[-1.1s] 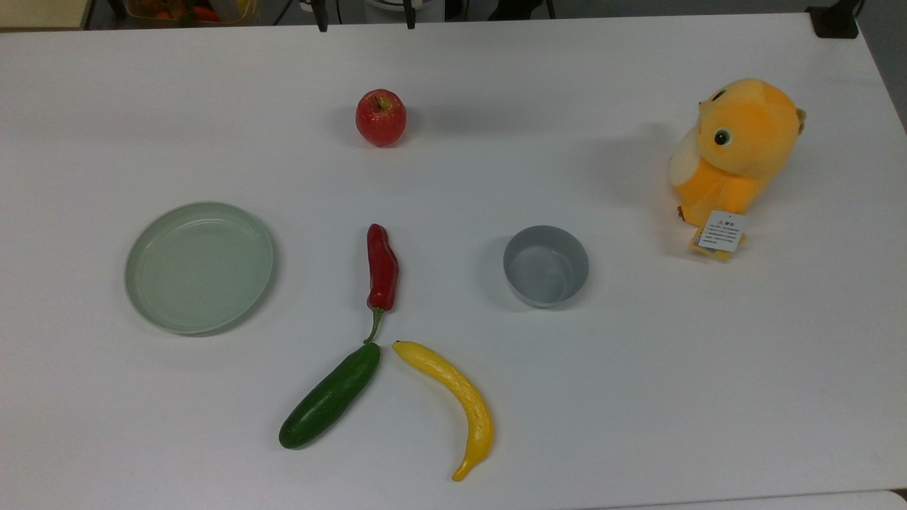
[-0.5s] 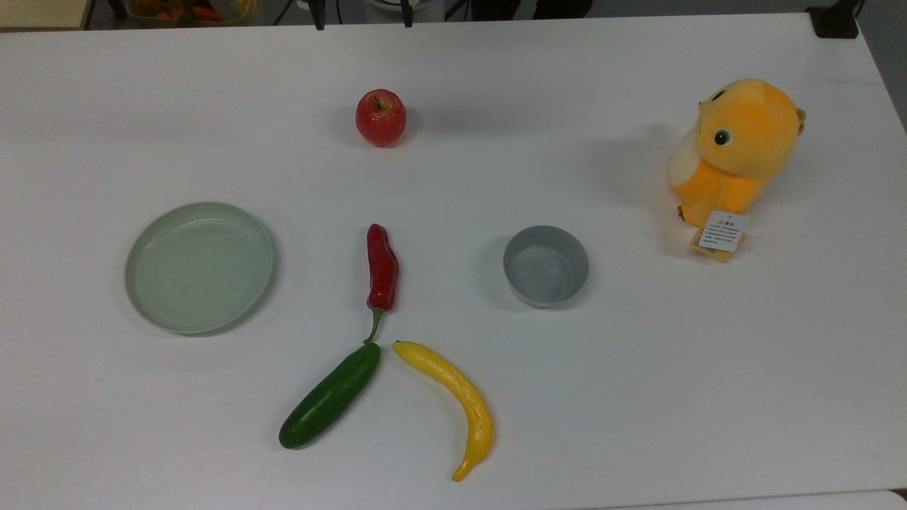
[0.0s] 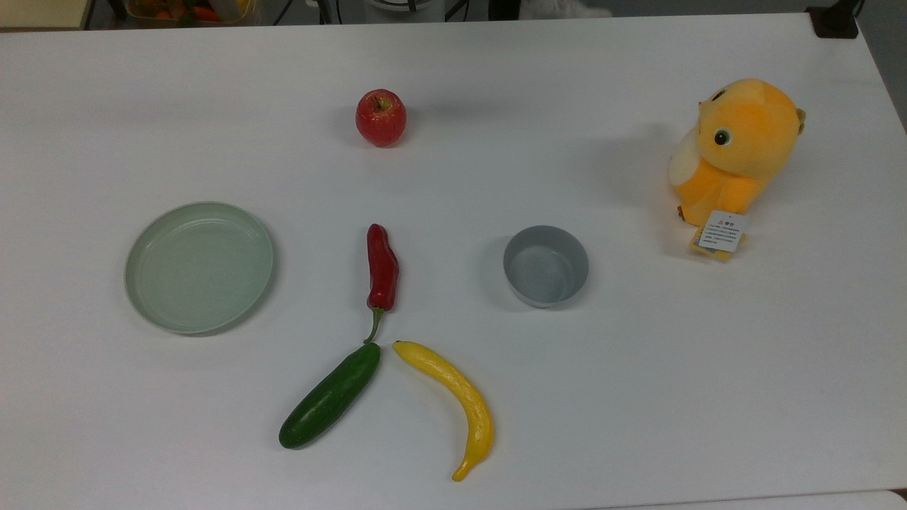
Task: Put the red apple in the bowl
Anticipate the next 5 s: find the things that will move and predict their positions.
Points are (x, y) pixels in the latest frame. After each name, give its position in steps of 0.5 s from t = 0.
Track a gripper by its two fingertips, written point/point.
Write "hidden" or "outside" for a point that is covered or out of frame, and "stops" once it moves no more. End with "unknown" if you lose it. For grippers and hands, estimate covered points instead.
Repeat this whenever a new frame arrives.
red apple: (381, 118) (381, 118) (381, 118) (381, 118) (384, 118) (384, 118) (381, 118) (380, 117) (380, 90) (395, 45) (457, 108)
gripper: (333, 16)/(409, 6) (329, 30)/(395, 6) (327, 57)/(384, 33) (339, 91)/(391, 67) (358, 113)/(407, 91) (355, 128)/(403, 107) (357, 131)/(396, 114) (355, 132)/(395, 116) (351, 103)/(400, 89) (364, 60)/(421, 44) (422, 121)/(480, 103)

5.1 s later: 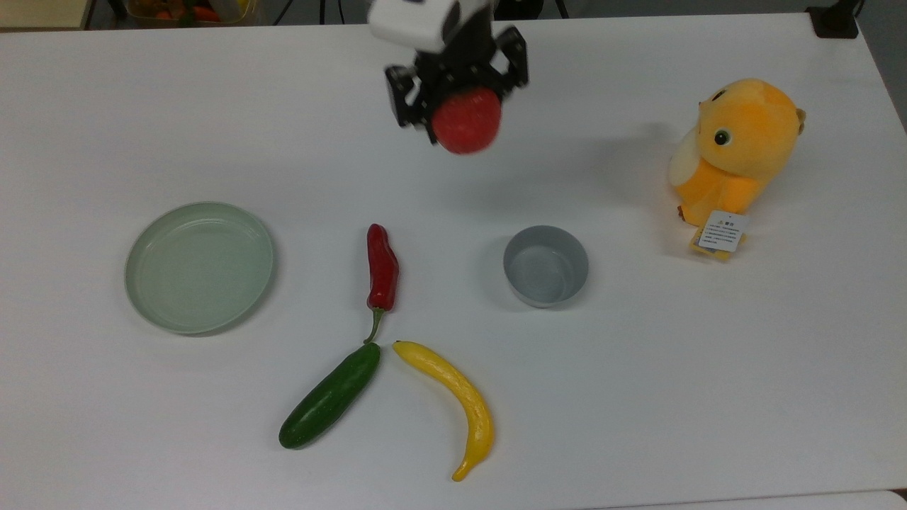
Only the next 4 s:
red apple: (466, 119) (531, 205) (544, 240) (546, 258) (548, 263) (548, 273) stops
gripper: (437, 141)/(495, 123) (506, 224)/(559, 209) (509, 260)/(558, 248) (519, 272)/(565, 258) (519, 273)/(567, 259) (516, 273)/(574, 256) (515, 224)/(581, 209) (432, 59)/(515, 54) outside

